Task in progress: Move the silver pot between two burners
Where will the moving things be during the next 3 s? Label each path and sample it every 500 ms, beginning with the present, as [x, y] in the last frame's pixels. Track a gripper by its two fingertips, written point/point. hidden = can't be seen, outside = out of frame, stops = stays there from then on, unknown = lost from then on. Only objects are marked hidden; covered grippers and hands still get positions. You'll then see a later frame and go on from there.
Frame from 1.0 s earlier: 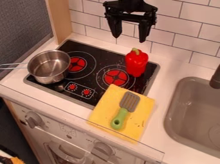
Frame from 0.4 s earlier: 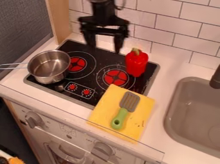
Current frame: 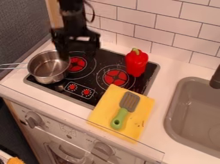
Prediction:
silver pot: [48, 67] [48, 67] [52, 65] [71, 56] [95, 44] [107, 40] [101, 50]
black robot gripper: [65, 60]/[90, 60] [61, 67]/[81, 67] [65, 69]/[76, 70] [89, 58]/[93, 60] [112, 47]/[117, 49] [123, 43]/[128, 45] [117, 53]/[122, 54]

